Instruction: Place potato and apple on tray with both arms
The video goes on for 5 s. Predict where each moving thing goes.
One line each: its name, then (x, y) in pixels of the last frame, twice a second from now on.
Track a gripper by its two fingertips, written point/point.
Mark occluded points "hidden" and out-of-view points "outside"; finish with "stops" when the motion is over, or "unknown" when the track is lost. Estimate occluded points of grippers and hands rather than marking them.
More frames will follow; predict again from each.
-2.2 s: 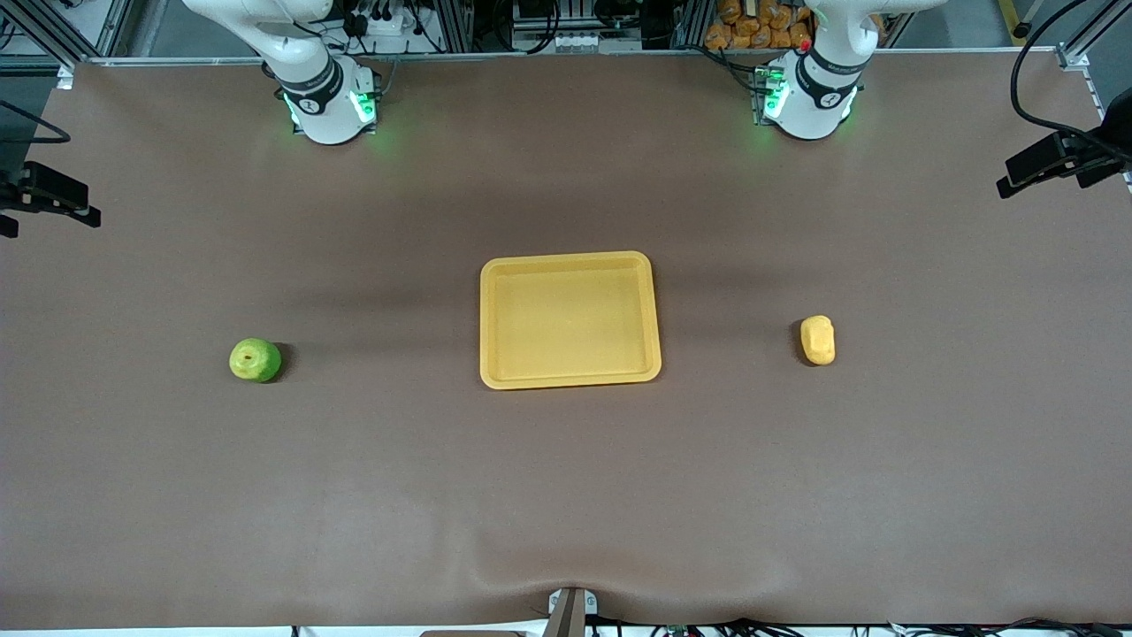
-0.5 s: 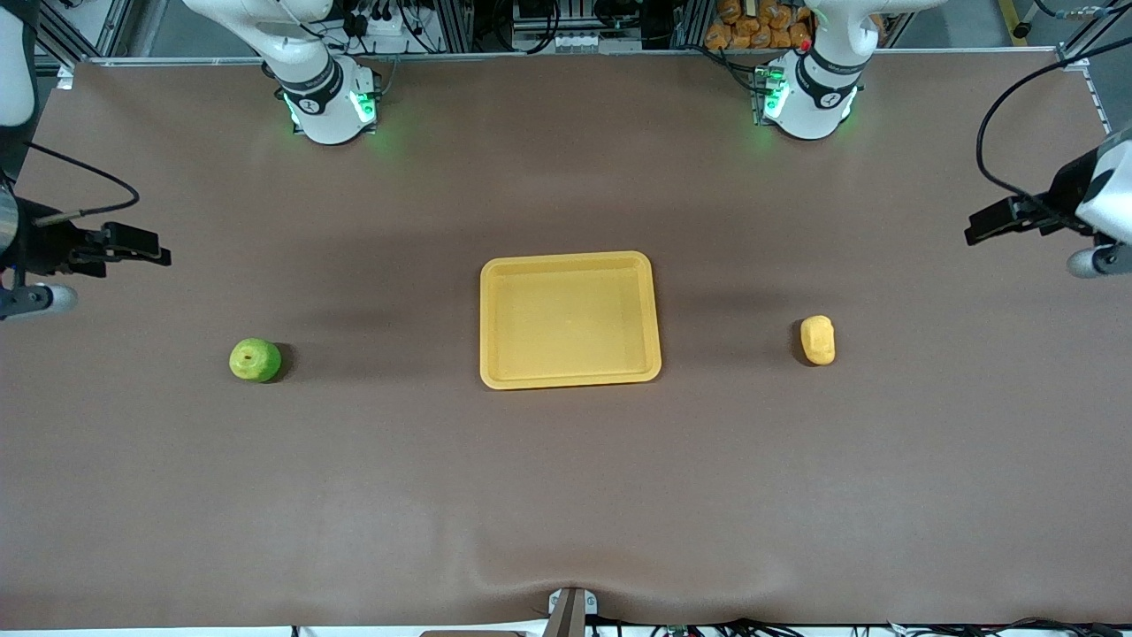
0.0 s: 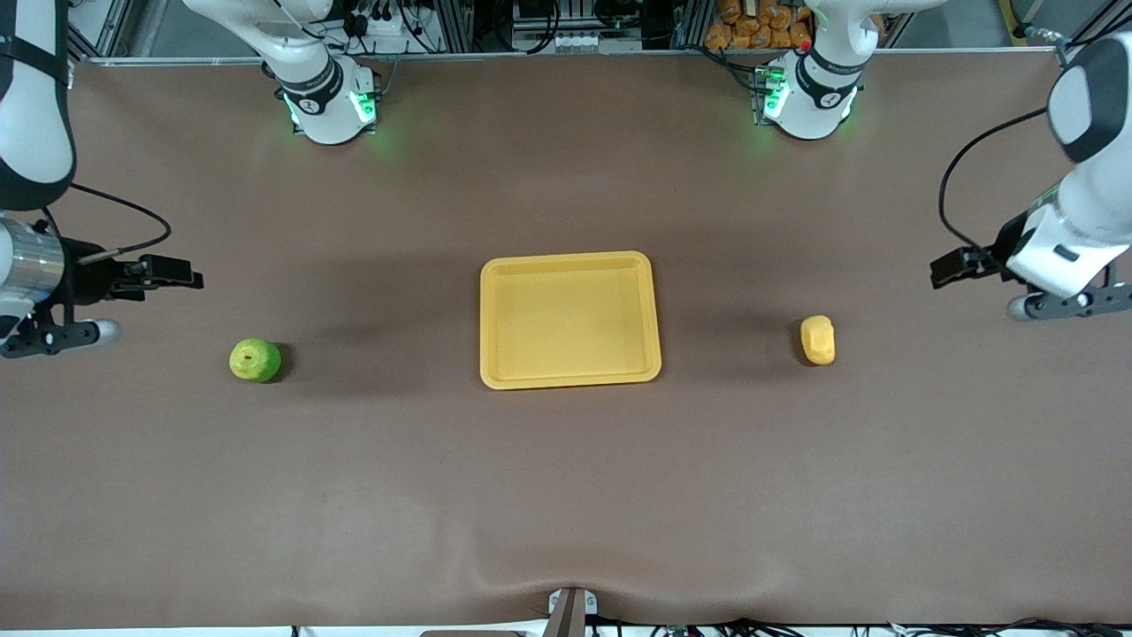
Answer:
green apple: (255, 359) (255, 359) (255, 359) (255, 359) (255, 359) (257, 360) (257, 371) (291, 367) (361, 349) (426, 331) (446, 323)
yellow potato: (817, 340) (817, 340) (817, 340) (817, 340) (815, 339) (806, 337) (769, 333) (694, 326) hidden hidden hidden
robot's left gripper: (942, 287)/(1005, 278) (901, 332)/(958, 326) (864, 350)/(917, 347) (814, 351)/(862, 350) (802, 349)/(841, 348) (804, 352)/(830, 352) (760, 345)/(788, 346) (687, 334)/(715, 337) (633, 315)/(660, 315) (616, 310)/(641, 306) (619, 321)/(645, 318)
robot's right gripper: (147, 294)/(201, 282) (156, 331)/(212, 318) (184, 365)/(236, 356) (203, 361)/(251, 356) (221, 354)/(266, 349) (235, 354)/(278, 350) (238, 366)/(276, 361) (268, 367)/(308, 352) (383, 342)/(418, 319) (407, 331)/(444, 312) (423, 320)/(461, 306)

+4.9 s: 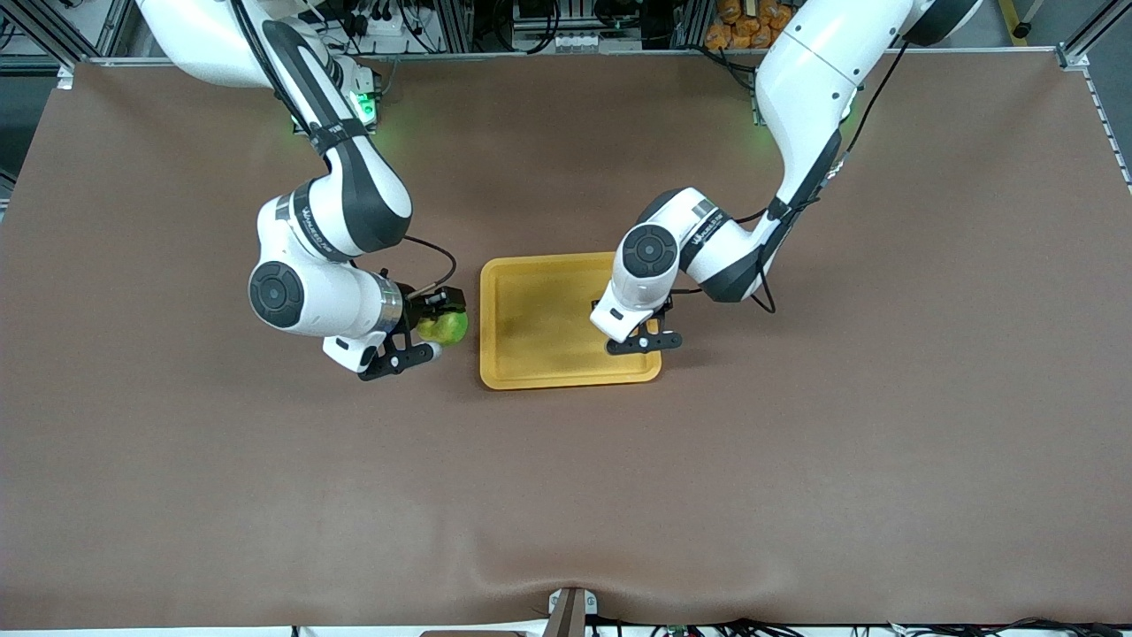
green apple: (444, 324) (461, 317) (477, 312) (520, 296) (527, 300) (532, 306) (526, 317) (518, 321) stops
robot's left gripper: (620, 320)/(645, 317) (628, 340)/(674, 333) (764, 349)/(821, 330) (900, 311)/(967, 290) (1006, 262)/(1084, 247) (1039, 224)/(1121, 213) (1026, 202)/(1107, 192) (1007, 203)/(1086, 195) stops
robot's right gripper: (422, 320)/(460, 306) (439, 314)/(477, 299) (455, 317)/(488, 291) (500, 299)/(533, 275) (494, 300)/(532, 292) (509, 298)/(549, 297) (503, 309)/(542, 309) (491, 318)/(537, 319) (442, 334)/(494, 337) (273, 325)/(333, 319) (115, 255)/(184, 248)

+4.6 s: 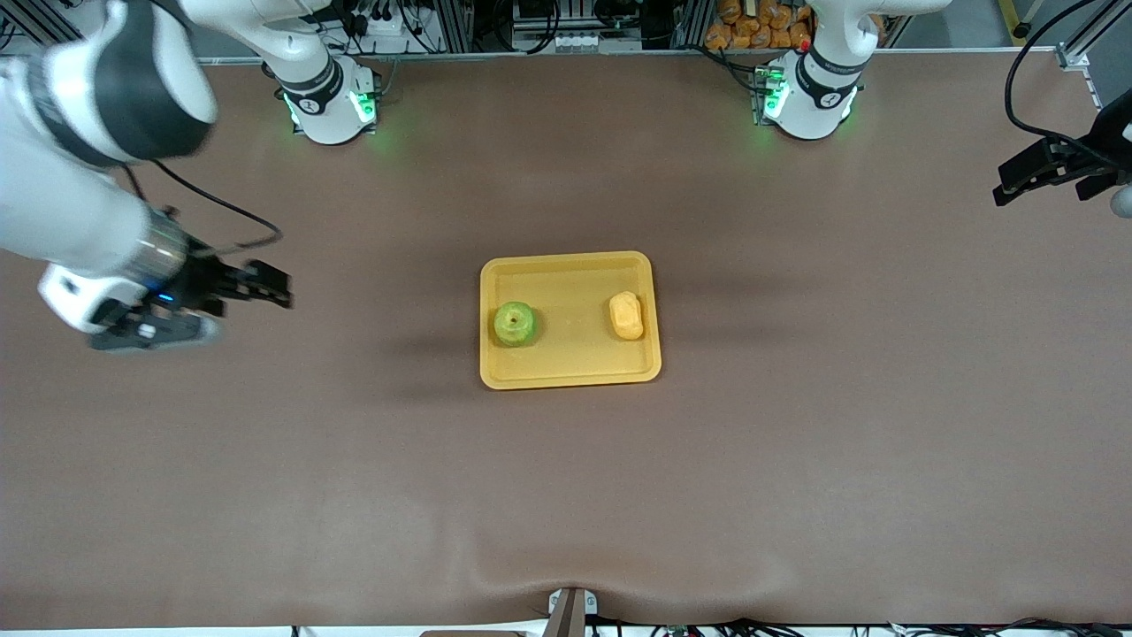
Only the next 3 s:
robot's left gripper: (1005, 203)/(1083, 195) (1007, 203)/(1086, 195) (1008, 202)/(1087, 195) (1011, 202)/(1090, 194) (1011, 202)/(1090, 194) (981, 199)/(1059, 194) unknown
robot's right gripper: (226, 310)/(288, 302) (91, 232)/(163, 227) (75, 204)/(144, 208) (69, 210)/(140, 214) (44, 225)/(115, 229) (50, 226)/(122, 229) unknown

